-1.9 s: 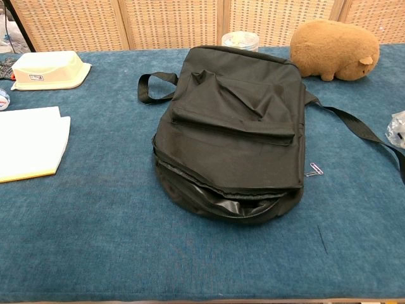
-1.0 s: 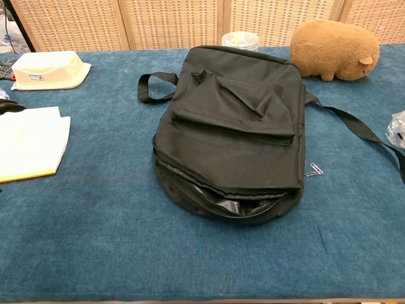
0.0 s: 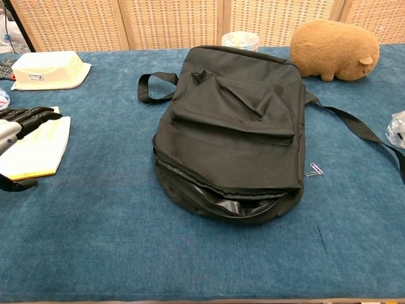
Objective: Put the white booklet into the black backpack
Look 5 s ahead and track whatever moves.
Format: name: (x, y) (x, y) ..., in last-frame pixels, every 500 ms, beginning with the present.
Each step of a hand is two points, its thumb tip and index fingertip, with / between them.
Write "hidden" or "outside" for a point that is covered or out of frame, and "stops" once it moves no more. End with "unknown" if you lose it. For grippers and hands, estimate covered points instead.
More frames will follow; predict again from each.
white booklet with yellow spine: (20, 144) (20, 144) (18, 138) (16, 137) (15, 135) (14, 129) (15, 95) (26, 46) (40, 8) (37, 12) (34, 17)
left robot hand: (38, 181)/(62, 116) (50, 177)/(73, 120) (44, 164)/(67, 125) (33, 162)/(56, 126) (25, 160)/(46, 122) (22, 144)/(33, 132) (14, 103)/(25, 83) (15, 45)/(29, 32) (23, 0)/(40, 0) (19, 1)/(35, 0) (15, 3)/(31, 0)
right robot hand: outside outside outside outside outside outside outside outside (350, 165)/(308, 99) (281, 186)/(247, 123) (236, 198)/(208, 144)

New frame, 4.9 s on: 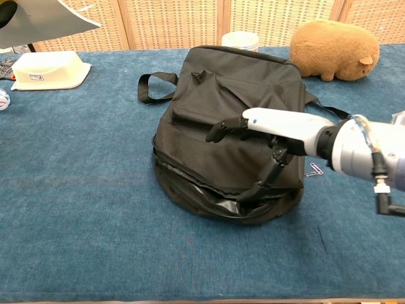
white booklet with yellow spine: (34, 16) (32, 19) (30, 23) (34, 26) (45, 40) (71, 72) (156, 124) (232, 150) (259, 160) (250, 161) (234, 154)
black backpack: (231, 134) (232, 134) (234, 136) (235, 137) (235, 137) (235, 134) (235, 132) (235, 131) (226, 135) (220, 137) (219, 133)
left robot hand: (15, 3)/(32, 0) (12, 5)/(29, 0) (10, 8)/(27, 1) (9, 14)/(27, 6) (11, 28)/(30, 21) (22, 61)/(43, 57) (106, 119)/(129, 116) (195, 146)/(217, 148) (230, 161)/(252, 161) (242, 173)/(264, 174) (235, 174)/(253, 176)
right robot hand: (237, 200)/(206, 141) (234, 190)/(215, 157) (235, 169)/(223, 157) (241, 129)/(227, 124) (246, 88)/(231, 85) (258, 58)/(243, 55) (257, 50)/(242, 47) (247, 46)/(231, 44) (218, 55)/(202, 52) (205, 50)/(189, 46) (206, 38)/(190, 34)

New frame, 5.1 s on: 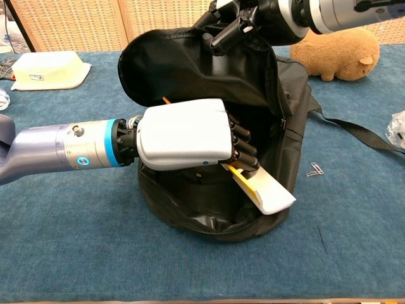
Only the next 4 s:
white booklet with yellow spine: (231, 153) (225, 145) (223, 137) (223, 130) (220, 133) (216, 137) (215, 139) (214, 141) hidden
black backpack: (219, 132) (219, 131) (218, 128) (219, 131) (220, 131) (221, 134) (224, 141) stops
left robot hand: (233, 174)/(250, 176) (229, 166)/(246, 166) (227, 157)/(245, 155) (221, 148)/(237, 149) (191, 156)/(263, 127) (170, 144)/(227, 85) (120, 80)/(127, 23) (78, 46)/(75, 2) (39, 42)/(31, 0)
right robot hand: (206, 36)/(191, 32) (210, 34)/(194, 29) (208, 47)/(190, 42) (209, 57)/(192, 51) (217, 44)/(204, 37) (230, 42)/(218, 36) (240, 71)/(230, 64) (226, 145)/(201, 99) (274, 124)/(238, 54)

